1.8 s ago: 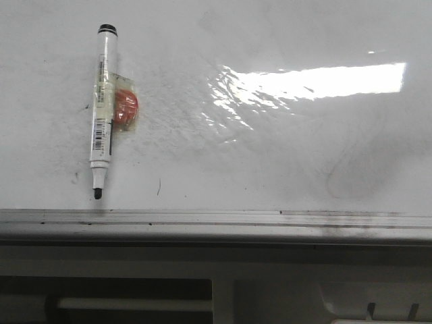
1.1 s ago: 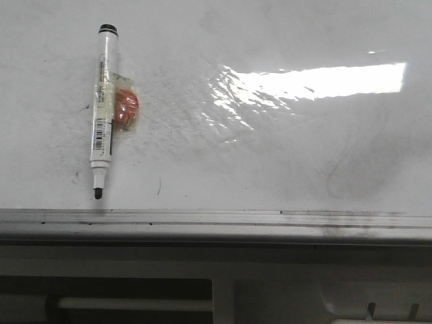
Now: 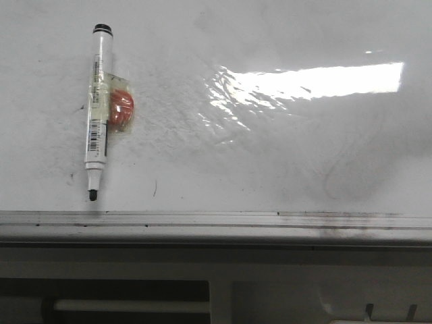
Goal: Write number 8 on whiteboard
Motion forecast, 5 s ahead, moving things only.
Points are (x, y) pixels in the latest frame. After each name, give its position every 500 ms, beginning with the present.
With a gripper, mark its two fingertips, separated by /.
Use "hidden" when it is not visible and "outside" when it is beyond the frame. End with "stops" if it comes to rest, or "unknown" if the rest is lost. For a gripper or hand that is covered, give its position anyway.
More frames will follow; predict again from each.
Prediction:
white marker with taped red magnet: (105, 109) (105, 109) (105, 109) (128, 115) (186, 14) (190, 5) (258, 18) hidden (335, 0) (325, 6) (334, 18)
left gripper: outside (5, 88)/(0, 91) (113, 154)/(103, 147) (134, 178)/(123, 169) (191, 133)/(177, 128) (194, 132)/(180, 128) (163, 47)/(145, 56) outside outside outside outside
right gripper: outside outside outside outside outside outside (205, 17)/(233, 10) outside outside (319, 2)/(334, 4) (310, 6)/(330, 10)

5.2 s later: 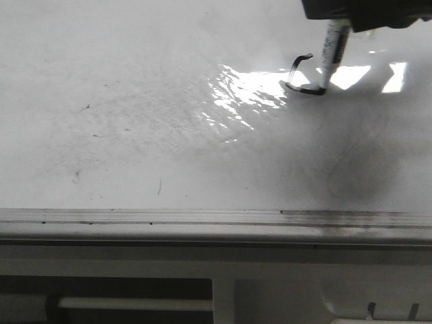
white marker with taped red magnet: (340, 24) (335, 61) (321, 3) hidden (301, 3) (180, 7) (140, 13) (122, 43) (145, 73) (189, 49) (187, 61)
left gripper: outside outside outside outside (95, 47)/(109, 44) (216, 55)/(198, 58) (209, 84)/(186, 83) (181, 178)/(161, 169) (178, 153)/(162, 145) (207, 130)/(189, 128) (213, 125)/(191, 132)
right gripper: (306, 8)/(327, 14) (297, 46)/(321, 53) outside outside outside outside outside outside outside outside outside

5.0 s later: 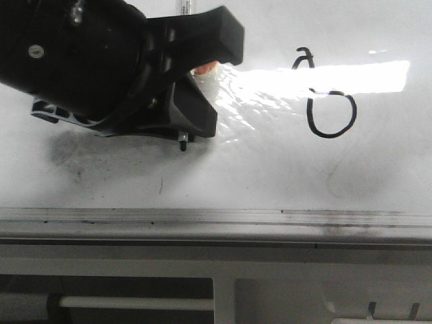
white marker with taped red magnet: (187, 61) (190, 72) (194, 83) (196, 92) stops
left gripper: (213, 125)/(191, 132) (202, 115)/(156, 127) (190, 106)/(120, 122) (181, 98)/(92, 118) outside outside outside outside outside outside outside

